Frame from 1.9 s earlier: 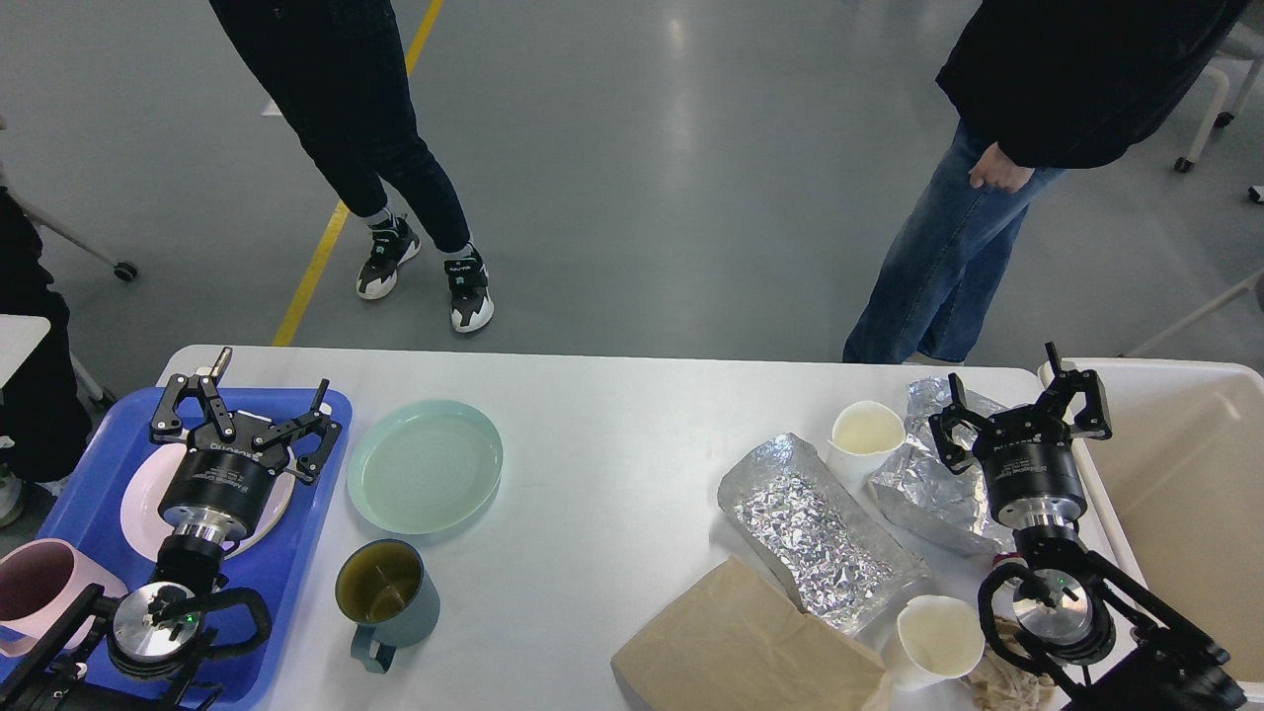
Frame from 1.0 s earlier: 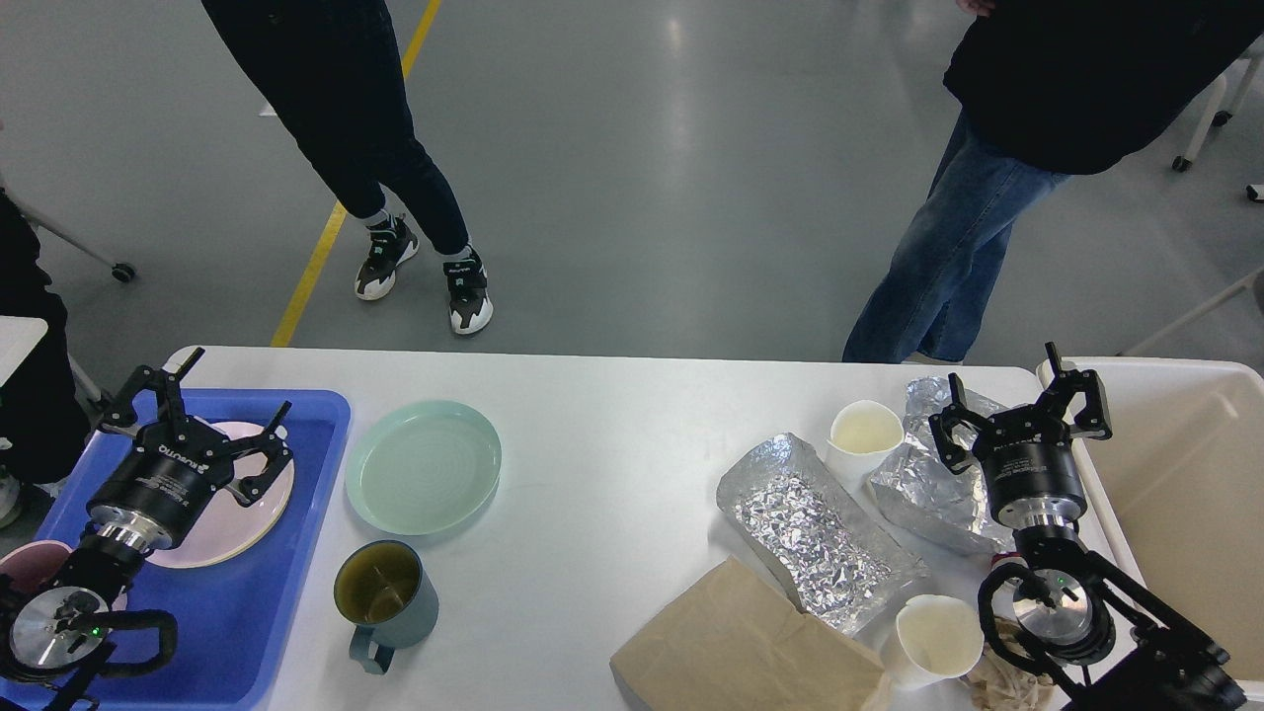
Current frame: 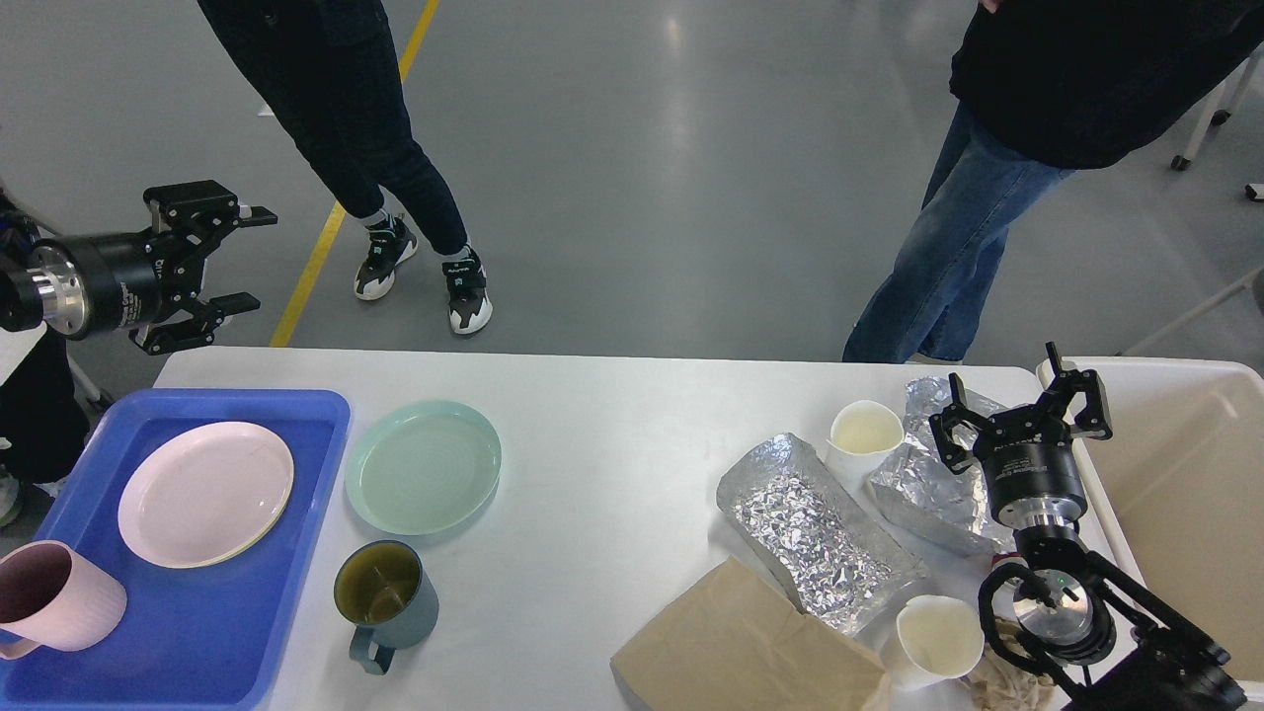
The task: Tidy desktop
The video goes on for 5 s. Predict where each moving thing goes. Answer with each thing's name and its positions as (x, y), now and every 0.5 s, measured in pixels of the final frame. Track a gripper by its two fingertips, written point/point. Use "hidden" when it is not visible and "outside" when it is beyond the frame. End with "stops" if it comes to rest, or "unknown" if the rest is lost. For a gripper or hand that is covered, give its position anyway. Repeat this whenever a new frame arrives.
teal mug: (389, 600) (389, 600) (389, 600) (389, 600) (389, 600) (389, 600) (389, 600) (389, 600) (391, 606) (369, 561) (344, 513)
robot's left gripper: (268, 221)/(250, 298) (365, 233)/(282, 260) (472, 316)/(365, 331) (435, 390)/(313, 416) (366, 489)/(269, 514) (360, 574)/(276, 597) (374, 594)/(296, 614) (372, 591)/(331, 601) (348, 612)/(348, 612) (321, 583)/(321, 583) (292, 514)/(292, 514)

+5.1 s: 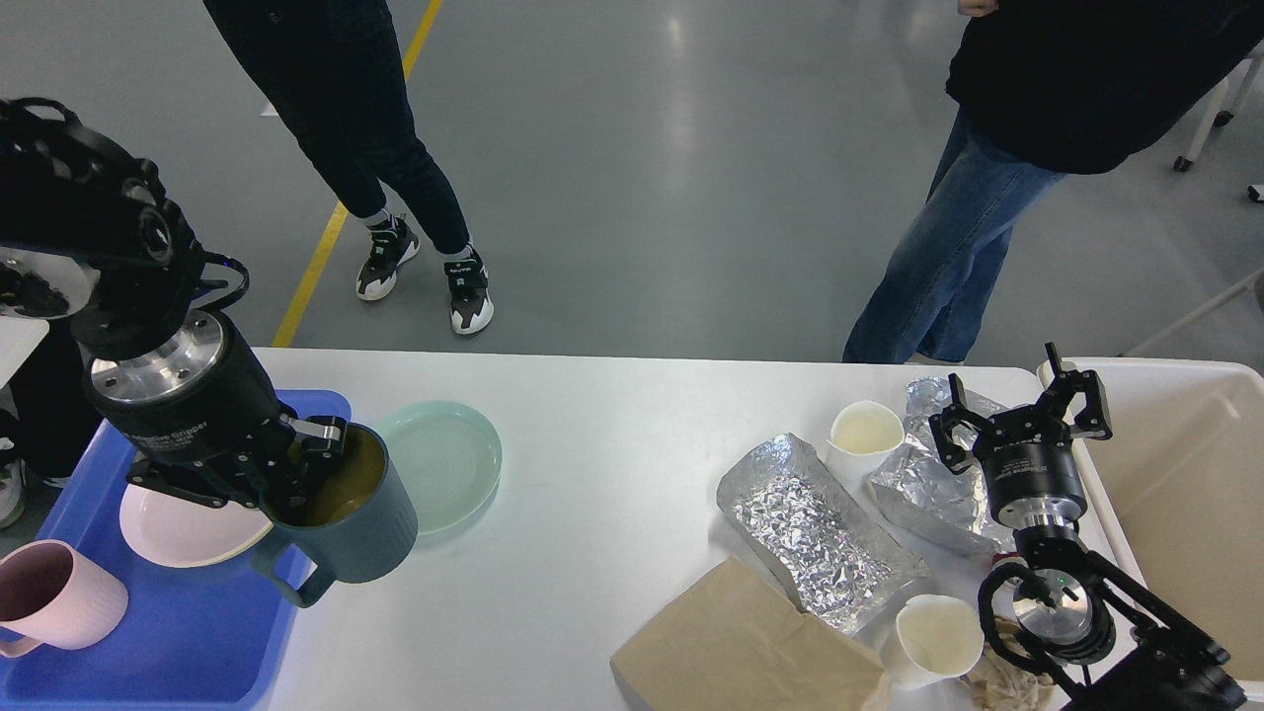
teal mug: (342, 511) (250, 532) (161, 570) (172, 597) (177, 609) (184, 606) stops
robot's left gripper: (286, 510)/(286, 510) (173, 489)/(173, 489) (110, 581)/(110, 581) (124, 617)/(123, 617) (129, 622)/(125, 623) (184, 590)/(95, 621) (168, 600)/(73, 632) (191, 452)/(87, 477) (372, 335)/(263, 353) (391, 363)/(280, 385) (426, 405)/(339, 442)

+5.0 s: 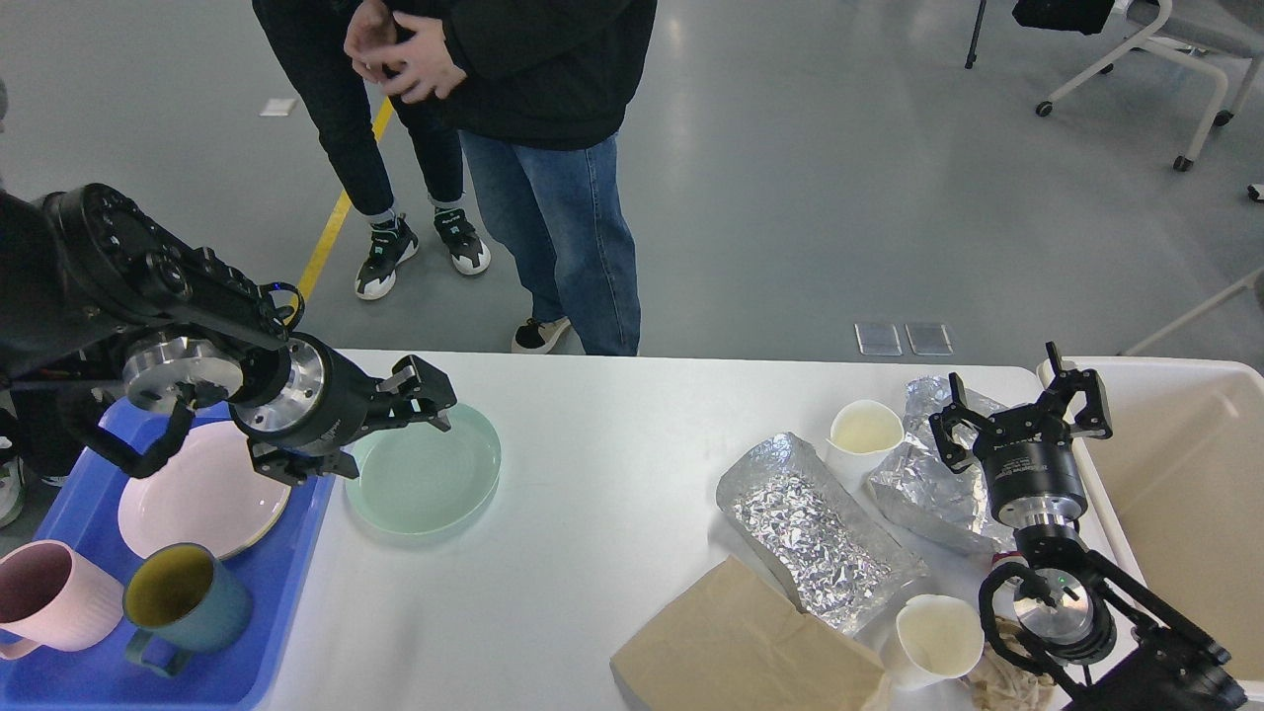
light green plate: (425, 466) (425, 466) (425, 466) (425, 466) (425, 466) (425, 466) (427, 464) (450, 454) (458, 356) (391, 345) (274, 352)
robot's left gripper: (429, 410)/(344, 449) (376, 472)/(328, 541) (357, 482)/(323, 548) (384, 495)/(360, 544) (380, 504)/(366, 539) (380, 519)/(375, 533) (392, 531)/(392, 531) (405, 517)/(405, 517) (382, 407)/(382, 407) (371, 396)/(371, 396) (167, 404)/(167, 404)

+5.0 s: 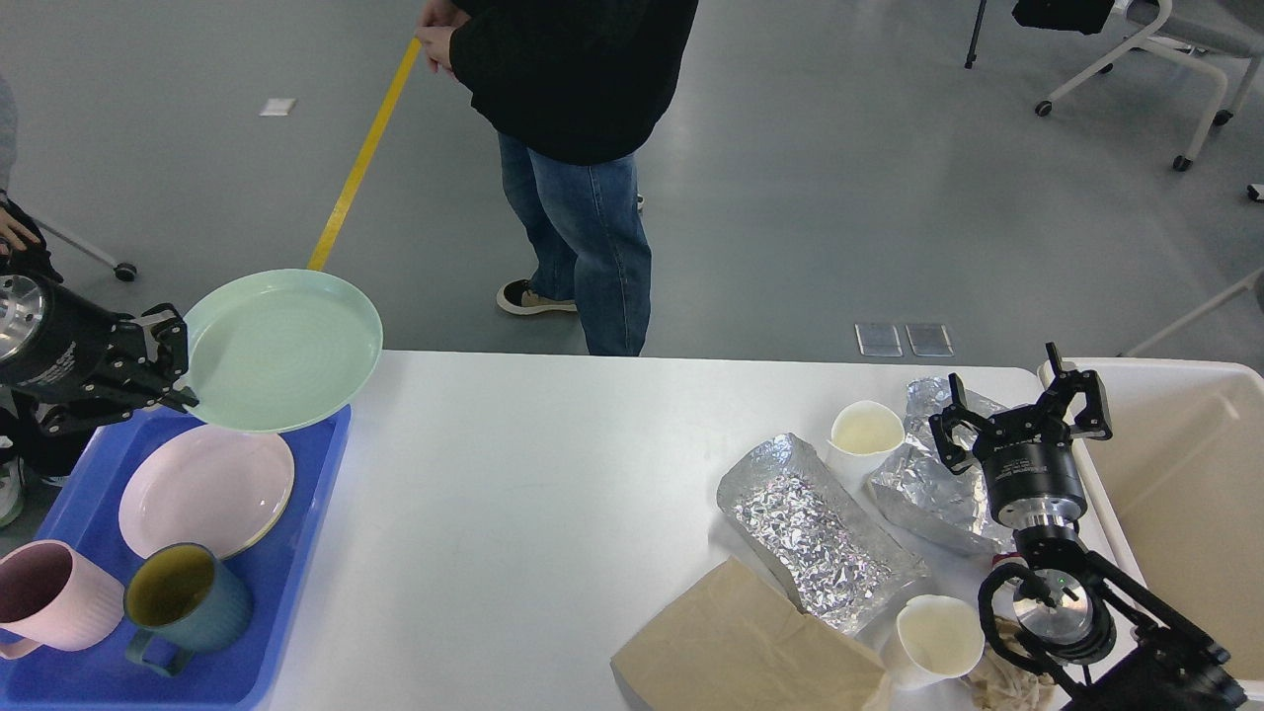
light green plate: (277, 350) (161, 452) (181, 468) (187, 470) (193, 468) (193, 463) (202, 475) (207, 483) (218, 492) stops
robot's left gripper: (171, 402)/(171, 402) (64, 507)/(64, 507) (91, 521)/(91, 521) (98, 521)/(97, 522) (125, 506)/(90, 537) (133, 482)/(69, 541) (143, 498)/(75, 559) (134, 501)/(79, 551) (142, 500)/(77, 560) (116, 472)/(48, 533) (123, 320)/(72, 388)

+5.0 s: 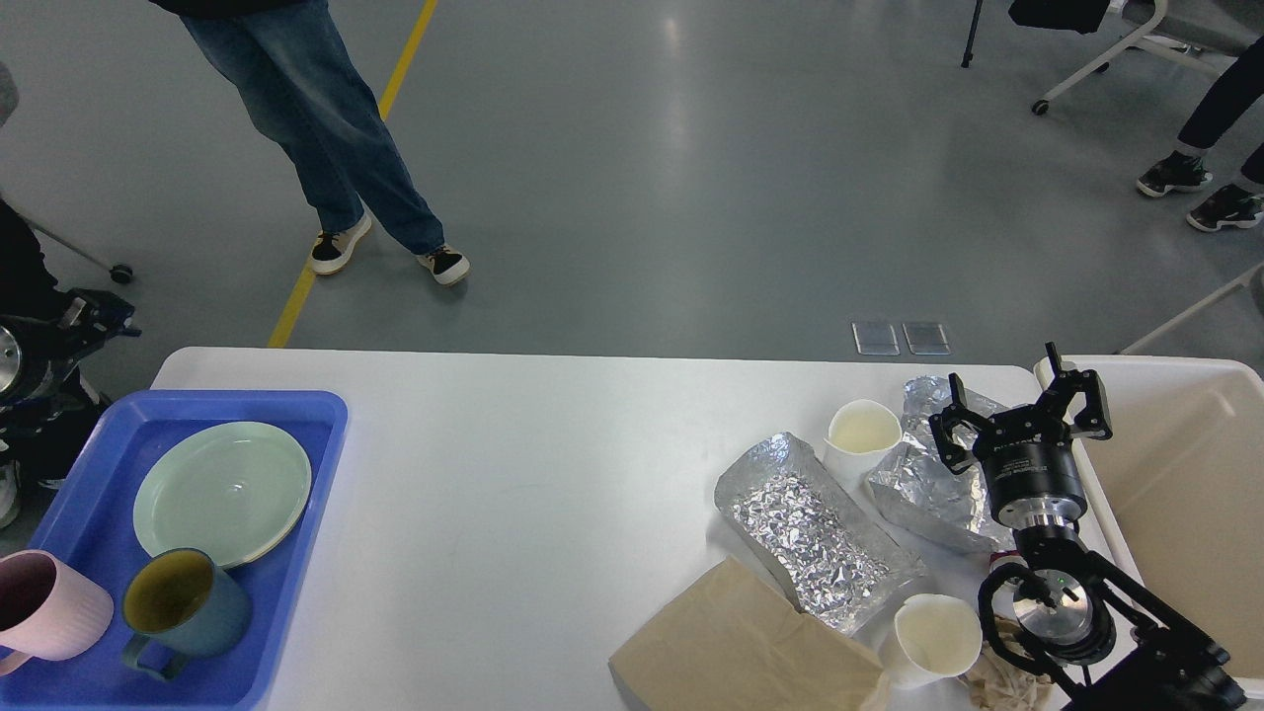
robot's left gripper: (121, 324)/(69, 392) (143, 105)/(190, 187) (210, 221)/(294, 267) (205, 321)/(295, 353) (205, 318)/(295, 349) (184, 297)/(278, 325) (264, 334)/(348, 364) (280, 331)/(362, 360) (276, 333)/(361, 359) (262, 330)/(349, 355) (262, 330)/(349, 354)

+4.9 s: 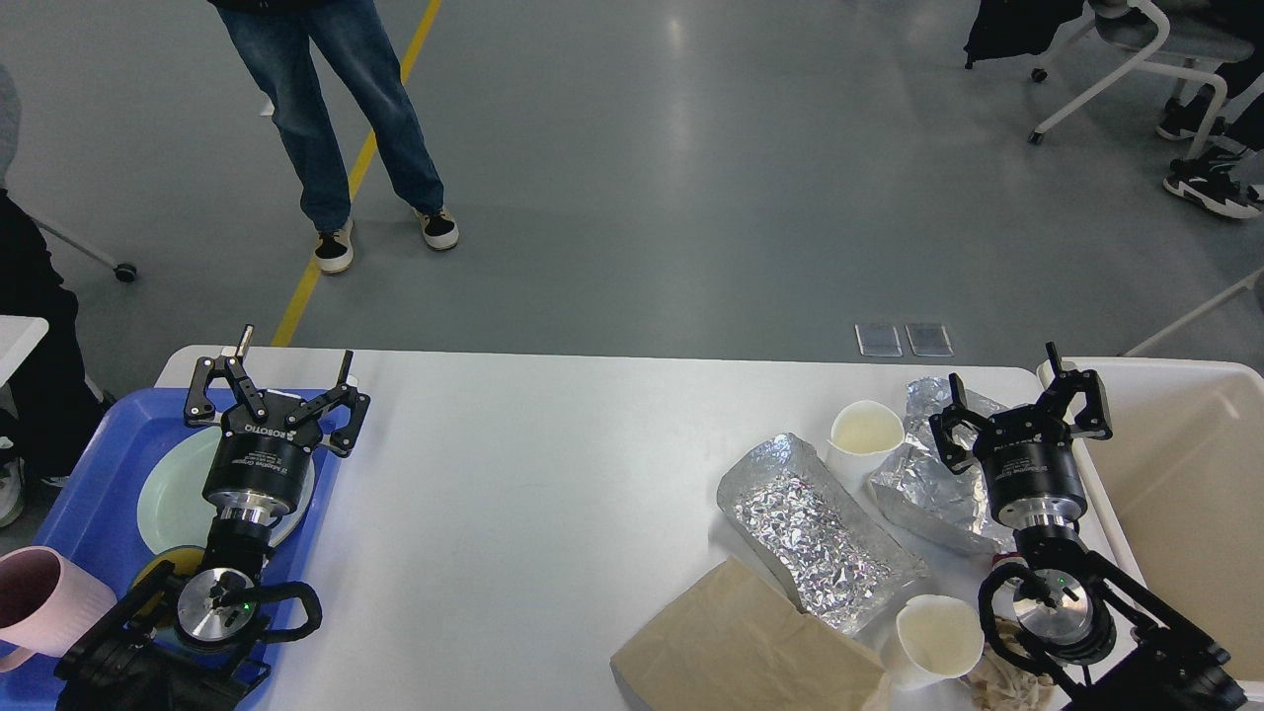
robot's right gripper: (1049, 340)/(962, 368) (1094, 320)/(1003, 347) (1112, 332)/(1021, 361) (1070, 352)/(987, 385) (1034, 313)/(950, 348) (1026, 282)/(945, 325) (927, 239)/(902, 311) (853, 270)/(903, 319) (864, 354)/(960, 365) (865, 446)/(987, 447) (806, 511)/(919, 510)

